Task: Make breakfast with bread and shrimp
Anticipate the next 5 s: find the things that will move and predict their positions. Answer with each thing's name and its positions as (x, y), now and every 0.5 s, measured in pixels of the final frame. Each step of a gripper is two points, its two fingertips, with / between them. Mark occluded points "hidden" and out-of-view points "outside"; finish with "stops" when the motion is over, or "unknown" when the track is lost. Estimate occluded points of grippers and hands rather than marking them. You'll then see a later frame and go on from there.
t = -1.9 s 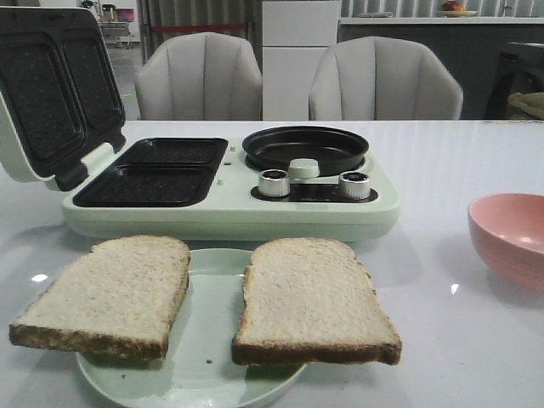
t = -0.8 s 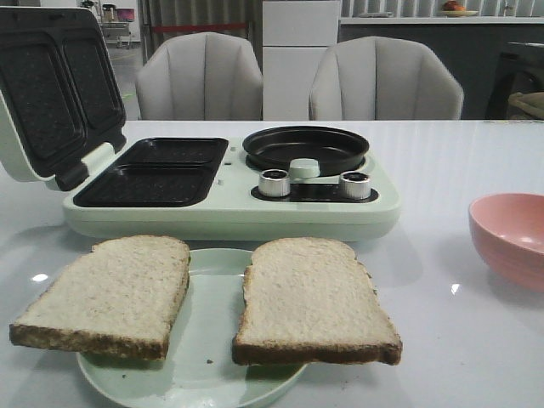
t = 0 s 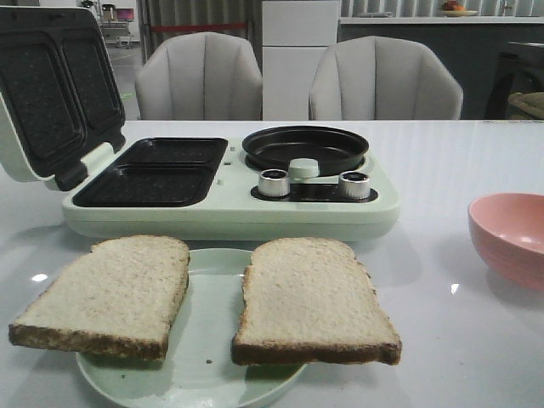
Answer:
bread slice: (110, 295) (110, 295) (110, 295) (110, 295) (110, 295) (110, 295) (113, 293) (115, 292) (115, 290) (110, 260) (107, 101)
robot's left gripper: outside outside outside outside (7, 262)/outside (49, 281)/(32, 349) (57, 251)/(50, 313) (68, 248)/(59, 309) (62, 274)/(52, 322) (38, 259)/(37, 281) outside

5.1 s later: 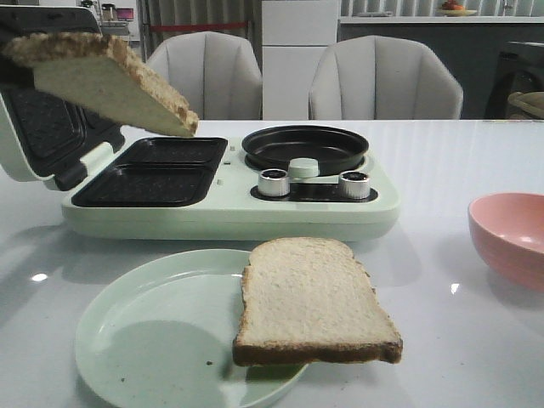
bread slice: (106, 82) (161, 69) (181, 101) (181, 125) (180, 140) stops
robot's left gripper: outside (87, 10)/(93, 26) (133, 58)/(138, 70) (140, 93)/(145, 108) (132, 77)/(146, 120) (112, 71)/(138, 118) outside outside stops
robot's right gripper: outside outside outside outside outside outside outside outside outside outside (525, 230)/outside

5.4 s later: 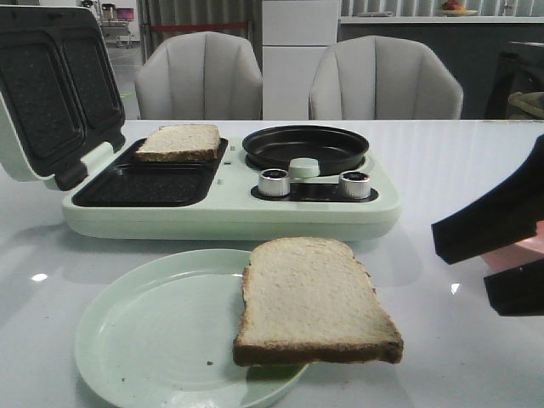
bread slice: (313, 303) (313, 303) (310, 304) (309, 292) (272, 166) (201, 74) (151, 121) (147, 146) (144, 170) (143, 175) (143, 175)
robot's right gripper: (447, 243)/(494, 293) (366, 276)/(410, 320) (335, 294)/(370, 331) (335, 296)/(355, 319) (334, 118)/(351, 143) (208, 28)/(228, 50) (163, 134)/(181, 148) (162, 136)/(196, 160) outside outside outside

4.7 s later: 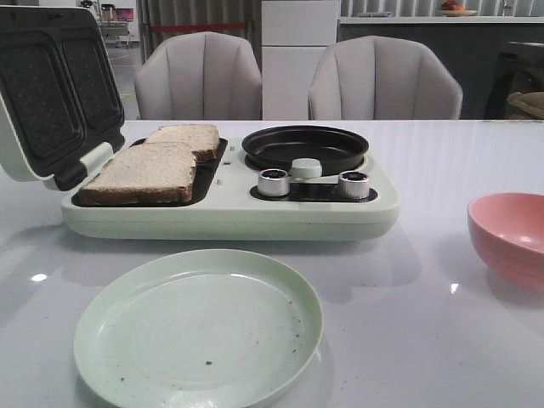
sandwich maker lid: (54, 94) (54, 94) (54, 94) (54, 94) (54, 94) (54, 94) (55, 93) (69, 93) (143, 130) (150, 150) (150, 148)
robot's left gripper: outside outside outside outside outside outside outside outside (84, 22)/(92, 17) (113, 19)/(123, 14) outside

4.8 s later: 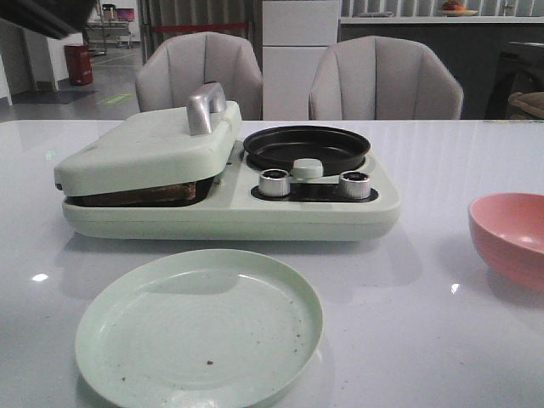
pink bowl: (527, 240) (527, 240) (527, 240) (527, 240) (527, 240) (527, 240) (527, 240) (527, 240) (524, 232) (495, 80) (392, 10)
shrimp: hidden hidden hidden hidden hidden hidden hidden hidden (540, 251) (519, 103) hidden
robot's right gripper: outside outside outside outside (536, 248)/outside outside outside outside outside outside outside

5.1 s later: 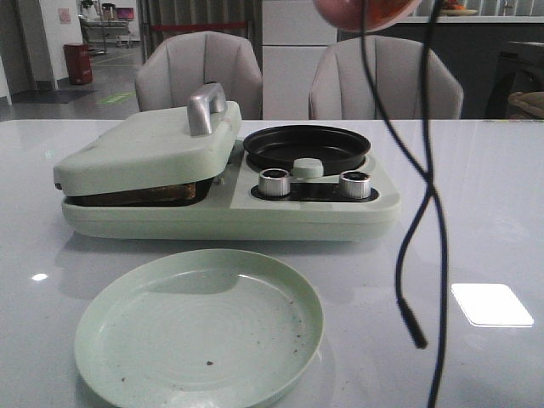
pink bowl: (366, 2) (343, 32) (321, 61) (349, 69) (392, 70) (527, 198) (506, 250) (503, 257) (502, 262) stops
shrimp: hidden hidden (283, 150) (278, 151) (272, 153) stops
robot's right gripper: outside outside (321, 16)/outside (321, 9)/outside (436, 33)/(454, 20) outside outside outside (524, 153)/outside outside outside

